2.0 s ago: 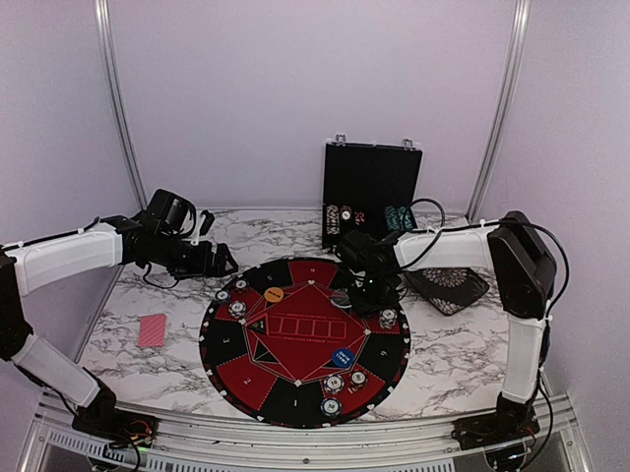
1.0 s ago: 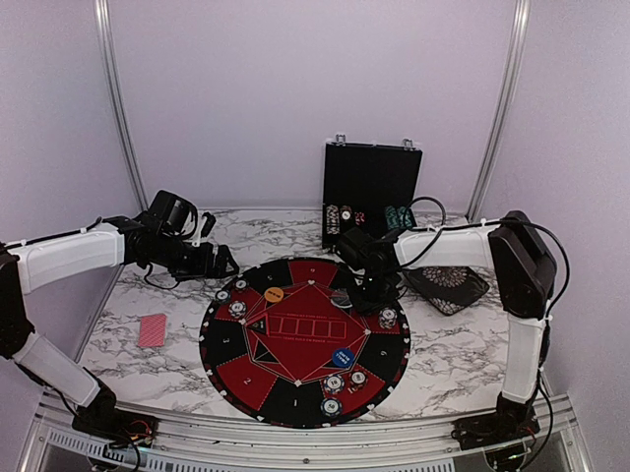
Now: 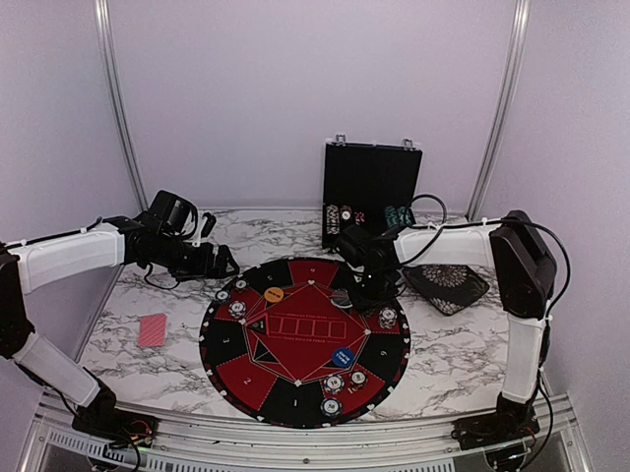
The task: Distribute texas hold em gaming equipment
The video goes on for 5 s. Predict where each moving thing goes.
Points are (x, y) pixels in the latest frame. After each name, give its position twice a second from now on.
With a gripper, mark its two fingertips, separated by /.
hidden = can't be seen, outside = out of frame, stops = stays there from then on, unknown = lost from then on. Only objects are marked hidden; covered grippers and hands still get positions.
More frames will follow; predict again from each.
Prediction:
red-backed card deck: (152, 330) (152, 330) (152, 330) (152, 330) (152, 330) (152, 330) (152, 330) (152, 330) (155, 330) (167, 329) (179, 323)
red-backed playing card: (152, 329) (152, 329) (152, 329) (152, 329) (152, 329) (152, 329) (152, 329) (152, 329) (155, 329) (167, 328) (179, 322)
left gripper: (236, 273)/(240, 266) (236, 274)/(240, 267) (234, 273)/(238, 267) (212, 280)/(217, 271) (182, 296)/(197, 287) (152, 316)/(181, 306) (127, 333)/(169, 323) (132, 338)/(172, 330) (138, 337)/(172, 331) (150, 334)/(183, 331) (163, 327)/(195, 327)
right gripper: (357, 311)/(378, 305) (356, 301)/(377, 296) (345, 265)/(362, 260) (342, 233)/(344, 214) (340, 224)/(337, 204) (336, 223)/(333, 207) (334, 222)/(330, 209) (333, 219)/(329, 207) (332, 220)/(328, 208) (328, 225)/(325, 214) (318, 236)/(315, 226)

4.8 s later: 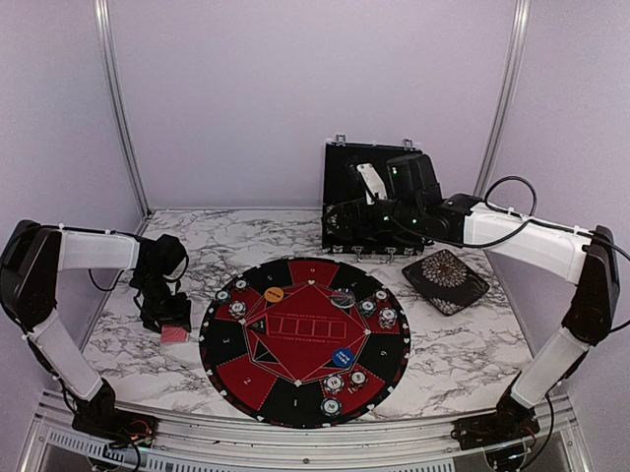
red-backed card deck: (174, 327) (193, 313) (213, 301) (235, 309) (242, 312) stops
red-backed playing card: (174, 326) (193, 312) (213, 300) (235, 308) (242, 311) stops
left gripper: (157, 332)/(190, 330) (175, 315)/(208, 317) (195, 299)/(228, 305) (218, 303)/(249, 316) (226, 305)/(257, 320) stops
right gripper: (326, 228)/(323, 217) (307, 250)/(304, 240) (290, 270)/(286, 260) (264, 286)/(253, 275) (262, 310)/(250, 292) (259, 309)/(247, 295) stops

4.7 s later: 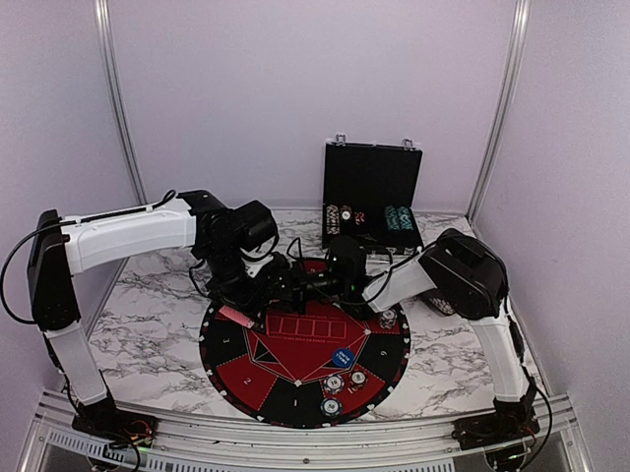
right gripper: (257, 307)/(249, 296) (258, 307)/(250, 297) (260, 309)/(252, 299) (261, 309)/(253, 299) (262, 309)/(254, 299) (263, 308)/(255, 298) (264, 308)/(256, 298) (265, 308)/(258, 298) (269, 306)/(261, 296) (273, 306)/(265, 296) (278, 305)/(272, 294)

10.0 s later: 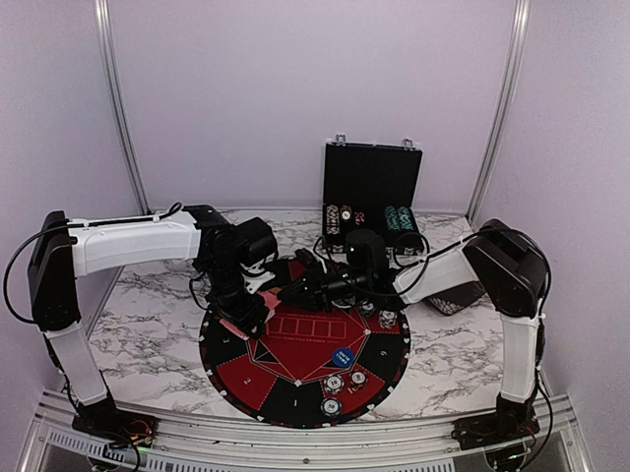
red-backed playing card: (259, 307) (260, 306) (260, 305) (260, 305) (263, 304) (273, 301) (285, 296) (298, 291) (315, 294) (344, 312) (372, 344)
right gripper: (279, 299)/(277, 295) (278, 299)/(276, 295) (274, 300)/(273, 296) (274, 299)/(273, 297) (280, 295)/(279, 293) (289, 292)/(289, 290) (303, 289)/(302, 287) (316, 286)/(316, 284) (334, 290)/(334, 288) (363, 309)/(363, 307) (389, 341)/(389, 339)

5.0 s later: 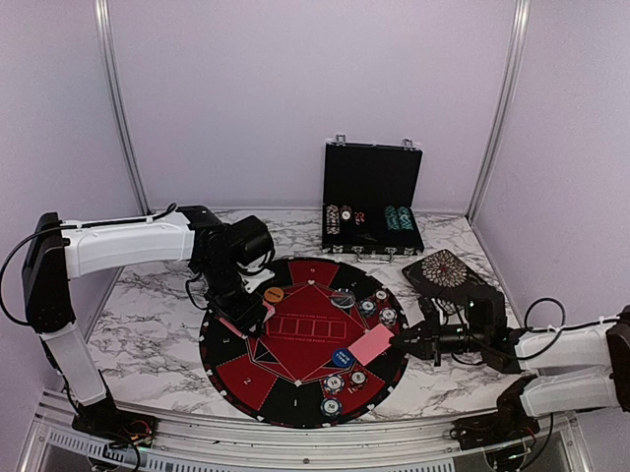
red-backed playing card: (372, 344) (382, 345) (385, 352) (386, 361) stops
right gripper: (389, 341)/(389, 339) (398, 344)/(398, 342) (401, 352)/(401, 350) (402, 363)/(402, 359) (413, 369)/(403, 356) (421, 349)/(406, 333) (386, 309)/(371, 291) (331, 301)/(317, 285) (297, 303)/(283, 289) (282, 302)/(269, 291) (273, 302)/(259, 290)

